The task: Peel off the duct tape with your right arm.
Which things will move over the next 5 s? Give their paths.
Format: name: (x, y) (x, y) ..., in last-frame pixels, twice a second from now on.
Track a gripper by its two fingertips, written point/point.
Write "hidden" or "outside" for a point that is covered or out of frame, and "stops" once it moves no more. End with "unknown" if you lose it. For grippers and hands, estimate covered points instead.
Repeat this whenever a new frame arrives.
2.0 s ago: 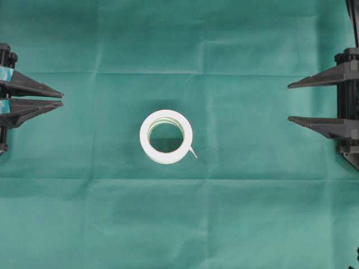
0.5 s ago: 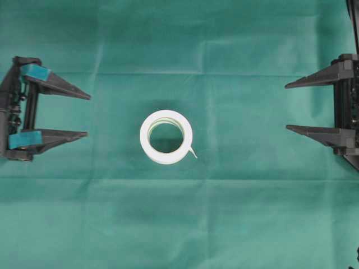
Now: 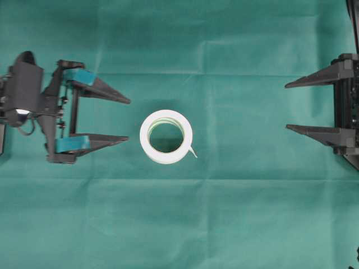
white duct tape roll: (166, 137) (166, 137) (166, 137) (166, 137) (166, 137) (166, 137) (166, 137) (163, 133) (154, 137) (150, 126) (149, 112)
robot's left gripper: (131, 100)/(127, 145) (147, 109)/(142, 151) (159, 126)/(151, 165) (155, 130)/(147, 167) (154, 138)/(144, 172) (158, 141)/(147, 173) (161, 142)/(150, 174) (159, 152)/(155, 163) (154, 157)/(151, 165) (149, 152)/(146, 161) (152, 132)/(149, 141)
robot's right gripper: (291, 132)/(287, 85) (291, 131)/(287, 85) (292, 131)/(288, 85) (292, 131)/(288, 85) (291, 132)/(287, 86) (293, 133)/(288, 88) (293, 133)/(289, 88) (293, 133)/(289, 89) (293, 134)/(289, 89) (294, 134)/(289, 90) (279, 134)/(275, 90)

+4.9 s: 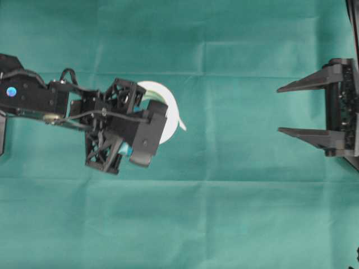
white duct tape roll: (149, 113) (150, 105) (150, 105) (149, 106) (149, 106) (147, 105) (147, 106) (147, 106) (145, 107) (145, 115) (144, 123)
robot's left gripper: (150, 137)/(146, 147) (153, 127)/(150, 136) (152, 127)/(149, 136) (152, 127)/(149, 136) (152, 128)/(149, 138) (152, 130)/(149, 139) (152, 131)/(148, 140) (152, 130)/(148, 140) (151, 130)/(148, 140) (150, 145)/(146, 153) (147, 155)/(142, 163)
robot's right gripper: (285, 134)/(280, 90) (243, 137)/(240, 94) (199, 140)/(197, 100) (183, 131)/(184, 92) (182, 120)/(183, 96) (182, 106)/(182, 106) (182, 106)/(182, 106) (182, 110)/(182, 110) stops

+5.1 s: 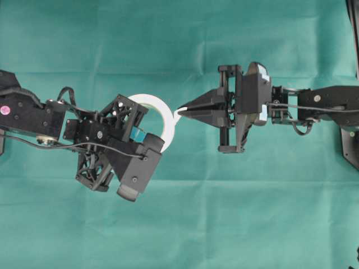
white duct tape roll: (144, 125) (136, 137) (131, 175) (123, 195) (110, 225) (113, 224) (116, 206) (119, 185) (124, 167) (127, 154) (127, 154)
robot's left gripper: (146, 157)/(141, 165) (133, 168)/(128, 175) (116, 196)/(108, 200) (104, 215)/(96, 219) (94, 238)/(86, 242) (97, 239)/(89, 243) (107, 225)/(101, 231) (110, 203)/(105, 211) (115, 189)/(111, 198) (119, 178)/(115, 187) (118, 178)/(115, 187)
robot's right gripper: (181, 110)/(181, 109) (181, 104)/(181, 104) (182, 101)/(182, 101) (183, 101)/(183, 101) (186, 96)/(186, 96) (187, 95)/(187, 95) (186, 102)/(186, 102) (194, 104)/(194, 104) (192, 112)/(193, 105) (182, 129)/(183, 93) (164, 129)/(165, 94)

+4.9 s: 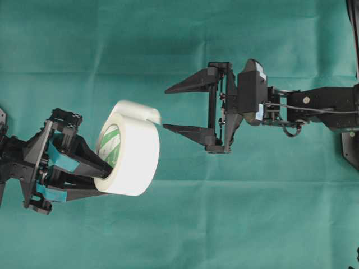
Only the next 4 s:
white duct tape roll: (127, 154) (127, 154) (127, 154) (127, 154) (127, 154) (129, 146) (131, 137) (137, 127) (140, 122)
robot's left gripper: (119, 178)/(115, 187) (118, 178)/(115, 187) (118, 178)/(115, 187) (118, 178)/(115, 187) (118, 178)/(115, 187) (121, 172)/(117, 181) (123, 164)/(121, 173) (129, 154)/(127, 164) unknown
robot's right gripper: (166, 129)/(167, 93) (156, 130)/(158, 96) (152, 131)/(154, 97) (149, 117)/(149, 111) (148, 115)/(148, 115) (148, 116)/(148, 116) (151, 122)/(151, 122) (156, 126)/(156, 126) unknown

